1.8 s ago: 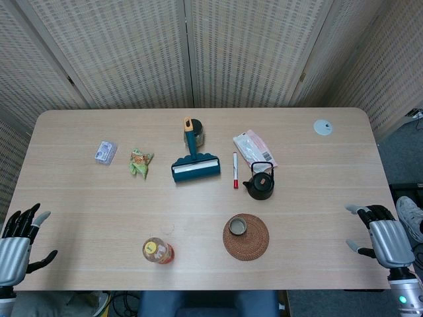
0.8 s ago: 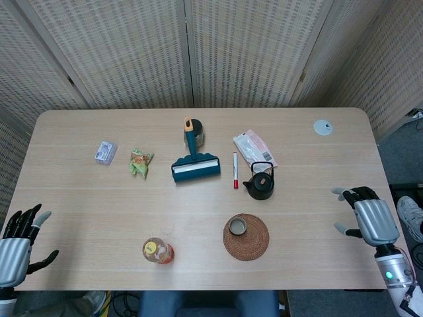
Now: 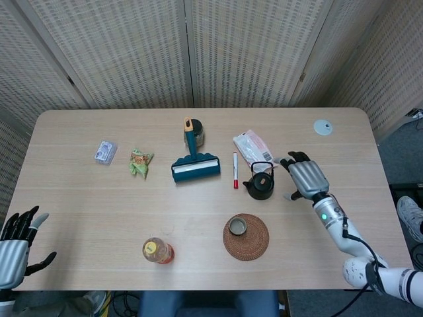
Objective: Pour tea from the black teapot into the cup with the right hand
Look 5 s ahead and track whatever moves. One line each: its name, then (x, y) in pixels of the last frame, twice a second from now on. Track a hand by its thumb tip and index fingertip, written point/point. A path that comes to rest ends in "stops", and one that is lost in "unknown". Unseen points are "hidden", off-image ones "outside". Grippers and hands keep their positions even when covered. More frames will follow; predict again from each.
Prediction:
black teapot: (260, 184) (260, 184) (260, 184) (261, 187) (261, 194) (260, 196) stops
left robot hand: (56, 253)/(48, 214) (54, 254)/(46, 215) (52, 255)/(44, 216) (52, 255)/(44, 216) (52, 254)/(44, 215) (52, 254)/(44, 215) (50, 255)/(41, 216) (49, 256)/(40, 217) stops
right robot hand: (285, 195)/(274, 160) (269, 188)/(259, 155) (261, 185)/(253, 154) (260, 185)/(253, 154) (259, 188)/(251, 156) (265, 203)/(253, 169) (276, 213)/(262, 184) (281, 221)/(266, 194) (277, 226)/(264, 198) (273, 228)/(261, 200) (270, 228)/(258, 201)

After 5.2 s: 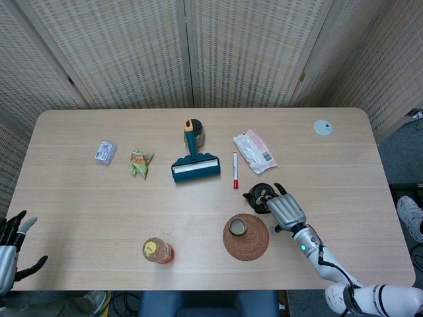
black teapot: (261, 198) (261, 198) (261, 198) (261, 199) (263, 200) (264, 201) (265, 201) (266, 203) (268, 207) (270, 203) (272, 200)
right robot hand: (270, 228)/(258, 201) (267, 228)/(259, 202) (260, 229)/(262, 202) (258, 230)/(263, 203) (259, 232)/(265, 205) (261, 235)/(266, 207) (263, 235)/(267, 207) (261, 227)/(266, 204) (256, 216)/(266, 200) (256, 210)/(269, 197) (261, 197)/(270, 194)

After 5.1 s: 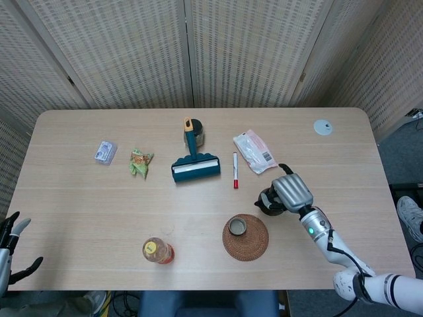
black teapot: (272, 200) (276, 200) (271, 204) (268, 205) (262, 208) (256, 208) stops
left robot hand: (42, 258)/(30, 219) (43, 258)/(31, 219) (41, 258)/(29, 219) (40, 258)/(28, 219) (39, 258)/(27, 220) (37, 259)/(23, 221) (36, 260)/(22, 222) stops
right robot hand: (262, 194)/(270, 193) (260, 195)/(269, 194) (254, 201)/(262, 198) (251, 203)/(260, 199) (244, 209)/(252, 203) (236, 214)/(245, 206) (234, 218)/(242, 208) (233, 221)/(241, 210) stops

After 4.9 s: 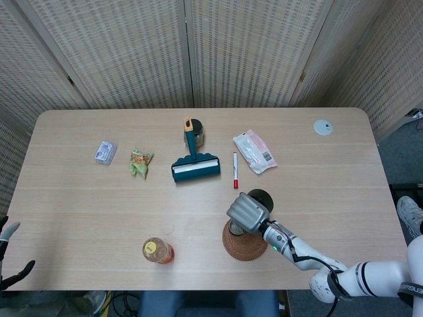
black teapot: (257, 205) (256, 205) (256, 205) (256, 208) (260, 211) (276, 203) (280, 196) (273, 196) stops
left robot hand: (34, 262)/(19, 223) (34, 262)/(20, 223) (34, 262)/(20, 223) (35, 261)/(21, 223) (38, 260)/(25, 222) (42, 260)/(30, 221) (44, 260)/(32, 221) stops
right robot hand: (233, 223)/(241, 212) (233, 223)/(239, 213) (233, 223)/(239, 213) (234, 221)/(242, 211) (241, 215)/(249, 207) (260, 199)/(269, 195) (265, 195)/(273, 189) (266, 198)/(274, 188) (271, 199)/(278, 188) (273, 200)/(280, 189) (274, 201)/(280, 190)

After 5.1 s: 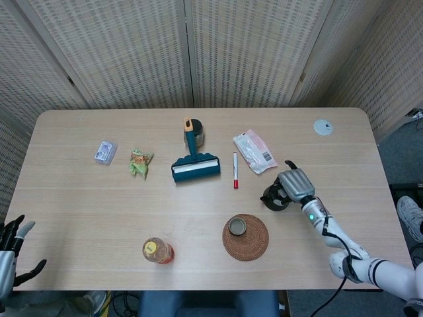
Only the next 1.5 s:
right robot hand: (274, 201)/(280, 190) (274, 201)/(276, 189) (274, 201)/(264, 164) (295, 194)/(289, 168)

